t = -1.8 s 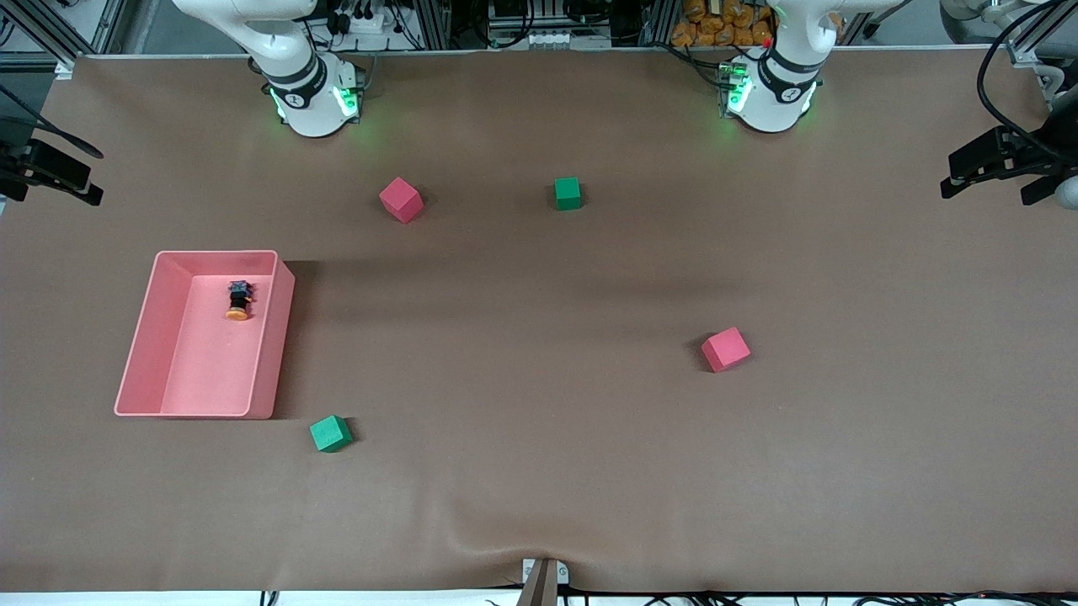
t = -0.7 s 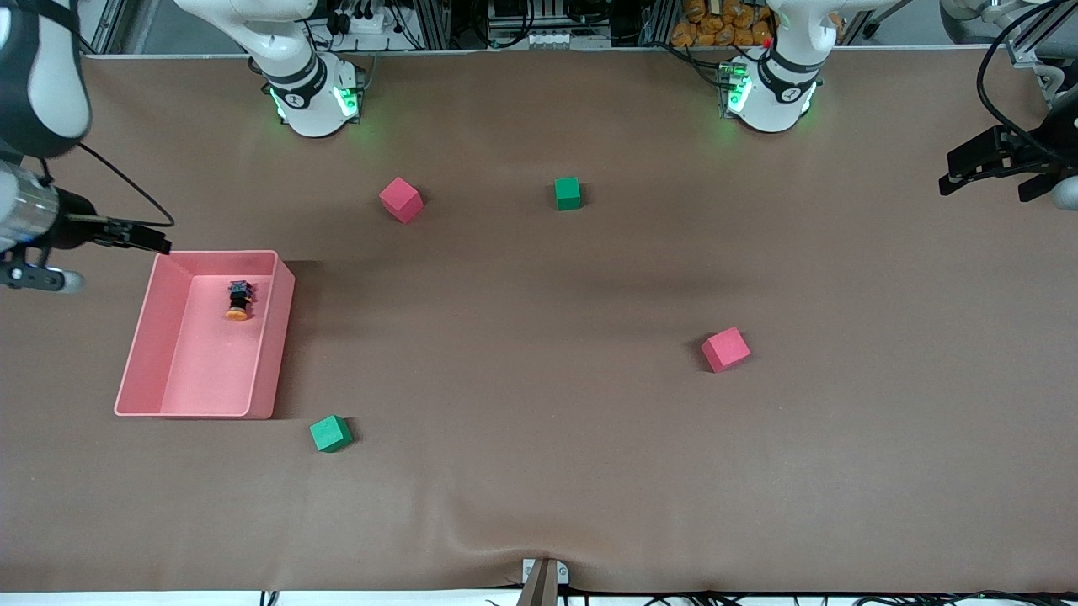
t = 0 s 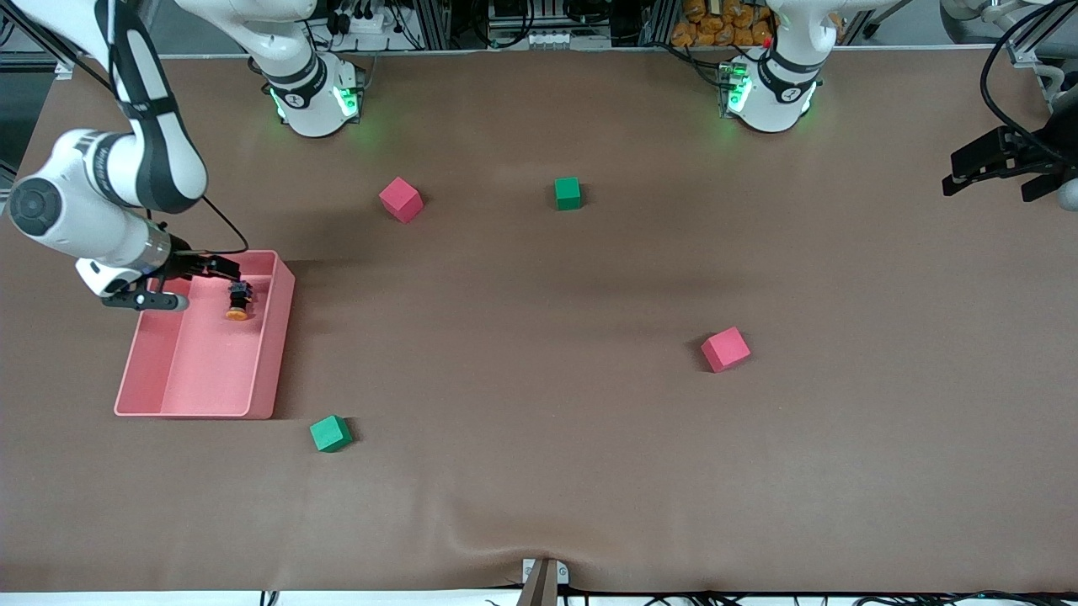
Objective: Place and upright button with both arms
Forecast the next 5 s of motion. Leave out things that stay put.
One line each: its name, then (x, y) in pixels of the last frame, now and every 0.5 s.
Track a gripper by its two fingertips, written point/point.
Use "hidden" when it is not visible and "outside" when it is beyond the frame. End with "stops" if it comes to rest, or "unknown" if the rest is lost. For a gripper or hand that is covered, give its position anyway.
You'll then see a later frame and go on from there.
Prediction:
black push button with orange cap: (239, 300) (239, 300) (239, 300) (239, 300) (239, 300) (239, 300) (236, 303) (223, 306) (188, 314) (233, 330) (385, 337)
robot's right gripper: (190, 274)/(234, 276) (205, 285)/(247, 286) (219, 282)/(259, 283) (223, 287)/(263, 289) (223, 287)/(263, 289) (224, 287)/(263, 289) (235, 289)/(254, 290) (215, 295)/(234, 294) (167, 301)/(188, 297) (207, 322)/(231, 313) (360, 344)/(383, 335)

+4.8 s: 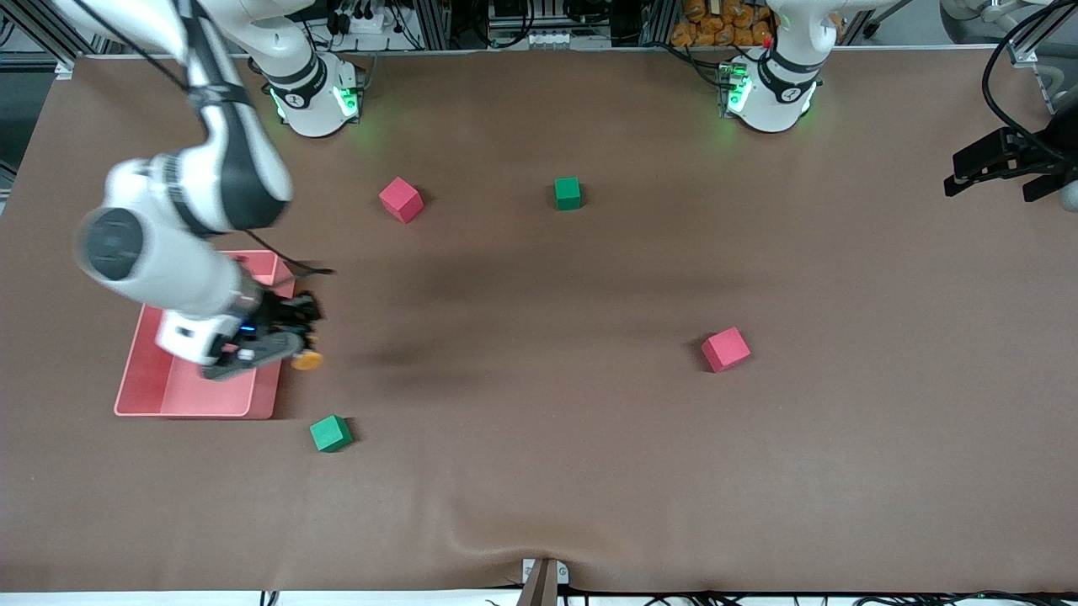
black push button with orange cap: (305, 340) (493, 332) (562, 319) (564, 320) (559, 327) (558, 328) (558, 328) (558, 328) (558, 328) (558, 328) hidden
robot's left gripper: (949, 190)/(1024, 194) (949, 190)/(1023, 194) (946, 194)/(1019, 198) (944, 195)/(1017, 199) (939, 193)/(1012, 197) (926, 196)/(997, 202) (879, 218)/(942, 227) (785, 246)/(844, 259) (700, 286)/(756, 298) (622, 302)/(675, 309) (573, 323)/(622, 326)
robot's right gripper: (288, 337)/(312, 328) (468, 328)/(489, 321) (545, 309)/(565, 305) (544, 310)/(564, 308) (541, 311)/(571, 311) (540, 309)/(585, 307) (487, 288)/(537, 289) (400, 297)/(453, 303) (275, 311)/(331, 315) (157, 283)/(217, 284) (106, 256)/(167, 259)

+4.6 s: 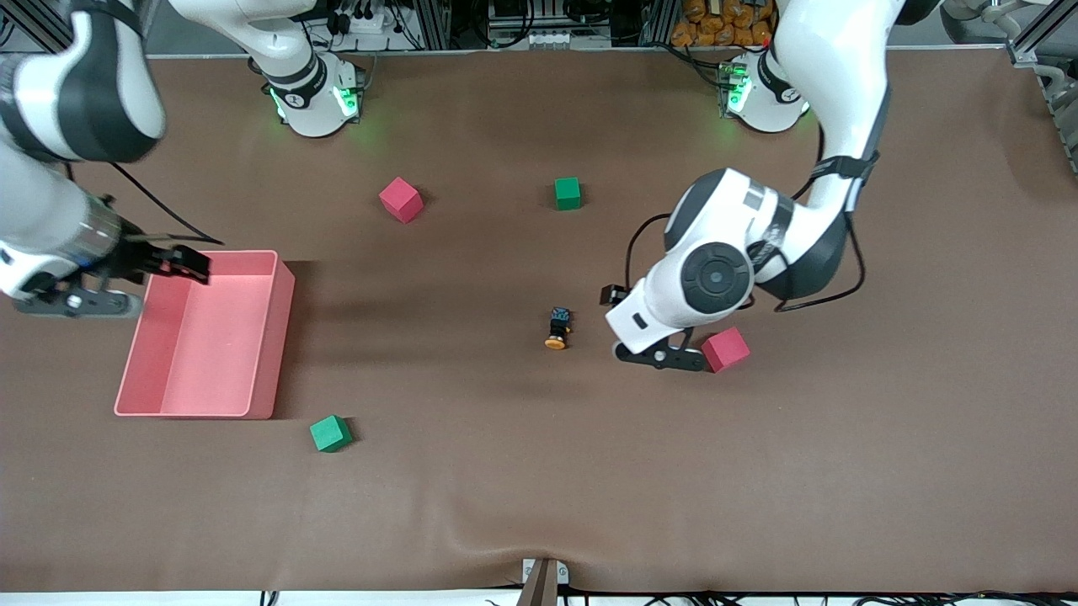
black push button with orange cap: (558, 328) hidden hidden hidden hidden hidden hidden hidden (519, 318) (506, 308) (501, 295)
robot's left gripper: (616, 304)/(668, 311) (569, 326)/(617, 329) (535, 323)/(579, 328) (533, 321)/(576, 327) (534, 322)/(573, 327) (538, 323)/(568, 327) (543, 324)/(561, 327) (529, 328)/(550, 327) (511, 317)/(530, 310) (498, 310)/(517, 301) (491, 299)/(509, 291)
robot's right gripper: (144, 278)/(204, 279) (101, 255)/(163, 257) (70, 244)/(134, 244) (56, 226)/(125, 224) (68, 221)/(132, 222) (55, 210)/(121, 210) (49, 205)/(118, 203) (45, 203)/(114, 201) (44, 202)/(113, 200) (48, 198)/(116, 200) (55, 198)/(121, 199)

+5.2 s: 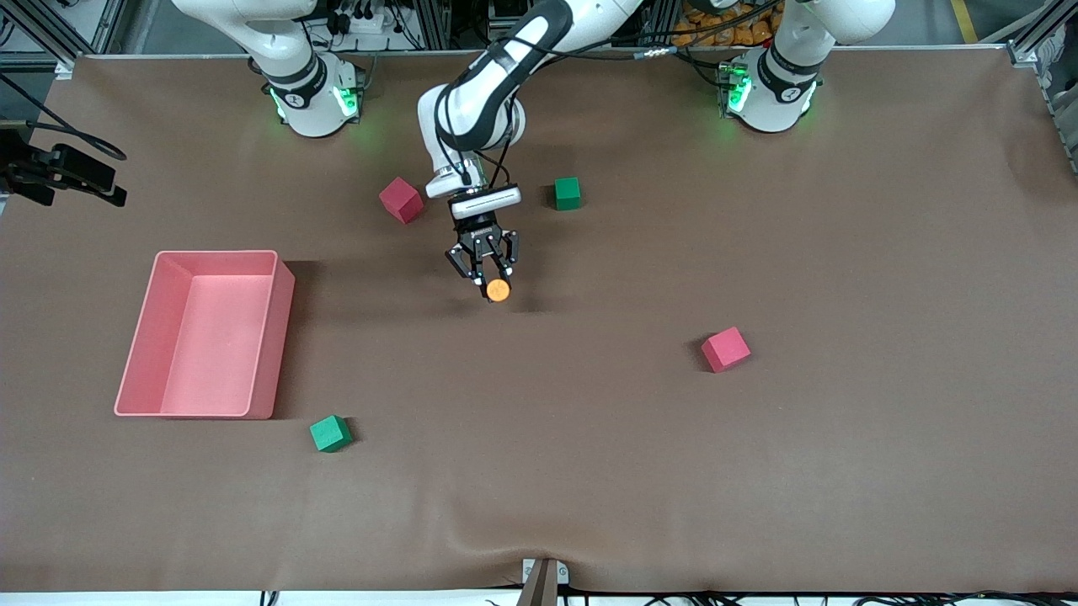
black push button with orange cap: (497, 291) (516, 301) (522, 303) stops
robot's left gripper: (488, 298)/(507, 292) (510, 309)/(528, 303) (516, 311)/(534, 306) (516, 311)/(534, 306) (520, 313)/(537, 307) (513, 313)/(541, 303) (498, 300)/(537, 289) (496, 282)/(536, 267) (485, 258)/(529, 239) (542, 250)/(597, 230) (657, 260)/(721, 241)

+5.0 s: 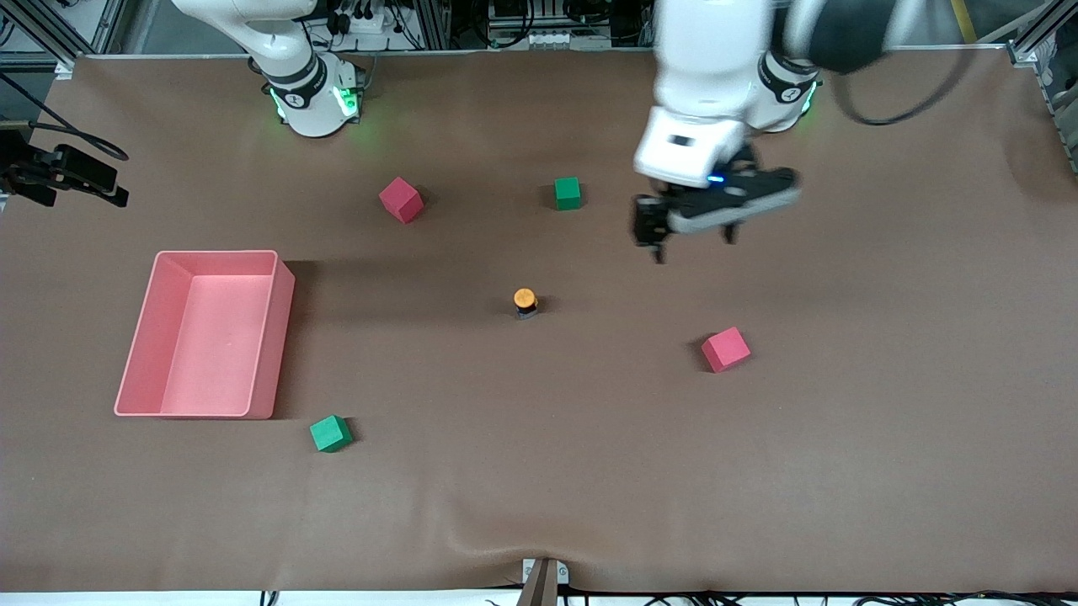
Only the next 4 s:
robot's left gripper: (659, 261)/(723, 242) (800, 263)/(870, 252) (886, 240)/(960, 239) (895, 217)/(957, 219) (861, 179)/(931, 179) (956, 209)/(1031, 215) (956, 222)/(1033, 230) stops

